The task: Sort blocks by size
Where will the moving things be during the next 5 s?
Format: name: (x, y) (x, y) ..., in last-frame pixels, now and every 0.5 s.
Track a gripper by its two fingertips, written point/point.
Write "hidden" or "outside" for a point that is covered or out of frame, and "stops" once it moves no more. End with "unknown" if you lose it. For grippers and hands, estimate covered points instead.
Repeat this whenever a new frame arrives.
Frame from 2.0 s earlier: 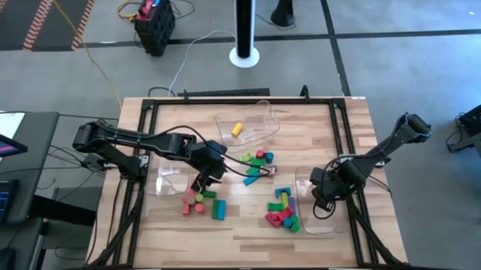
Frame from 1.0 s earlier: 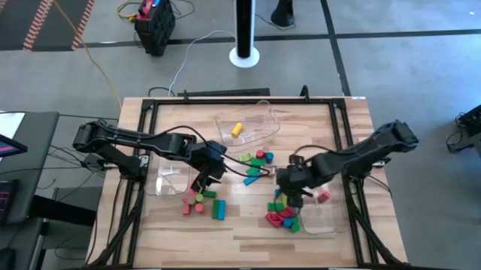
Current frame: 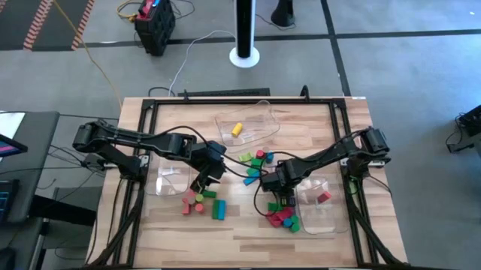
blue arch block: hidden hidden hidden hidden hidden (256, 184) (252, 186) (248, 187) (246, 187) (245, 187) (241, 182)
robot's left gripper: (225, 173)/(219, 182) (224, 173)/(218, 182) (223, 172)/(218, 182) (225, 170)/(220, 180) (233, 170)/(227, 179) (242, 173)/(237, 182) (250, 175)/(244, 183) (249, 183)/(242, 190) (250, 185)/(244, 191) (249, 187)/(244, 191) (246, 182)/(241, 186)
robot's right gripper: (284, 191)/(284, 183) (283, 191)/(282, 185) (283, 191)/(283, 186) (279, 189)/(279, 186) (264, 185)/(264, 182) (256, 187)/(255, 183) (253, 189)/(252, 185) (248, 190)/(247, 186) (247, 189)/(246, 185) (247, 188)/(246, 185) (253, 190)/(251, 181)

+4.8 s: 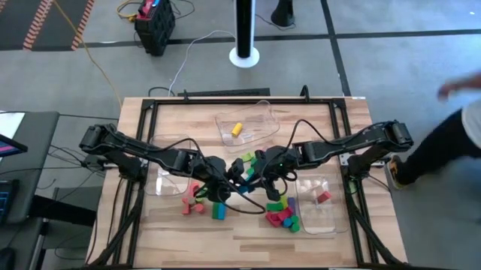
blue arch block: (245, 187) (234, 174) hidden hidden hidden hidden hidden (178, 153) stops
robot's left gripper: (247, 184)/(243, 189) (237, 170)/(232, 174) (217, 155)/(213, 162) (189, 140)/(188, 147) (176, 138)/(176, 145) (175, 142)/(177, 149) (177, 147)/(179, 154) (179, 146)/(181, 153) (181, 144)/(183, 152) (180, 141)/(183, 151) (183, 136)/(186, 148)
robot's right gripper: (249, 189)/(248, 183) (261, 187)/(259, 177) (270, 186)/(268, 176) stops

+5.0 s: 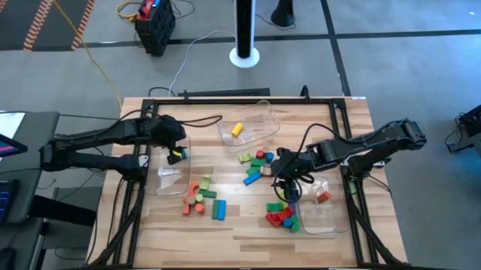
red arch block: (186, 206) (186, 206) (186, 206) (186, 206) (186, 206) (186, 206) (184, 206) (180, 207) (175, 209) stops
robot's left gripper: (183, 136)/(186, 148) (195, 151)/(194, 164) (202, 169)/(199, 182) (209, 177)/(205, 189) (212, 178)/(209, 190) (216, 182)/(212, 193) (215, 187)/(211, 198) (215, 189)/(211, 198) (218, 190)/(216, 195) (220, 187)/(218, 191) (230, 178)/(228, 182)

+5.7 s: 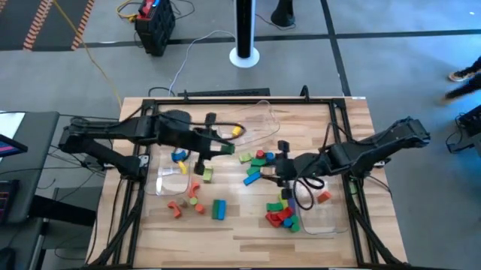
dark green rectangular block: (227, 149) (232, 162) (236, 161) (239, 159) (241, 158) (243, 157) (245, 158) (256, 162) (280, 173) (301, 183) hidden
robot's left gripper: (233, 148)/(232, 153) (236, 162)/(233, 167) (237, 157)/(235, 163) (238, 157)/(236, 162) (242, 157)/(240, 162) (244, 156)/(243, 162) (244, 157)/(242, 163) (237, 153)/(232, 167) (231, 165)/(225, 177) (229, 170)/(223, 181) (226, 171)/(220, 182)
robot's right gripper: (260, 178)/(259, 166) (245, 171)/(246, 157) (242, 169)/(244, 150) (235, 166)/(238, 147) (232, 161)/(236, 143) (234, 157)/(236, 147) (235, 158)/(237, 150) (249, 166)/(250, 158) (282, 179)/(283, 172) (305, 195)/(306, 188) (315, 208)/(317, 202)

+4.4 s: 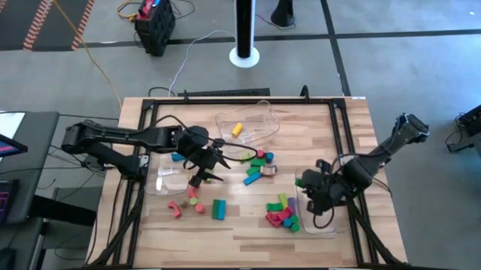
dark green rectangular block: (301, 183) hidden hidden hidden (313, 209) (313, 209) hidden hidden hidden (313, 209) (313, 209)
robot's left gripper: (229, 170)/(223, 180) (227, 171)/(221, 182) (225, 172)/(219, 183) (225, 174)/(219, 185) (224, 174)/(218, 185) (225, 174)/(219, 184) (224, 173)/(218, 184) (213, 189)/(206, 198) (199, 193)/(193, 203) (196, 197)/(190, 207) (199, 198)/(193, 207)
robot's right gripper: (302, 192)/(304, 186) (314, 205)/(316, 200) (316, 209)/(318, 204) (316, 211)/(319, 205) (316, 212)/(319, 204) (313, 213)/(316, 205) (310, 212)/(312, 204) (303, 208)/(305, 199) (292, 200)/(293, 191) (289, 195)/(289, 186) (289, 195)/(289, 186)

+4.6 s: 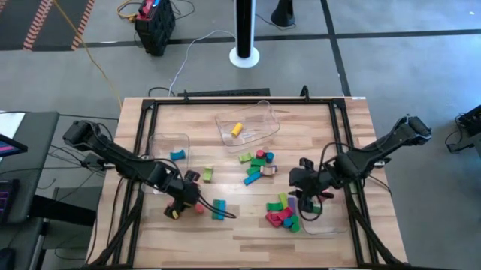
light green cylinder: hidden hidden hidden hidden hidden hidden (222, 162) (232, 157) (236, 157) (239, 157) (241, 156)
robot's left gripper: (197, 197)/(191, 207) (198, 197)/(193, 205) (198, 198)/(194, 204) (199, 199)/(196, 204) (201, 191)/(198, 197) (211, 171)/(208, 177) (224, 159)/(222, 166) (232, 150)/(230, 158) (236, 153)/(233, 161) (239, 152)/(237, 159) (242, 151)/(240, 159)
robot's right gripper: (289, 195)/(289, 186) (289, 195)/(289, 186) (289, 195)/(289, 186) (289, 195)/(289, 186) (286, 193)/(287, 183) (277, 188)/(277, 178) (261, 179)/(262, 163) (246, 170)/(249, 156) (241, 164)/(247, 153) (241, 162)/(247, 151) (241, 160)/(246, 151)

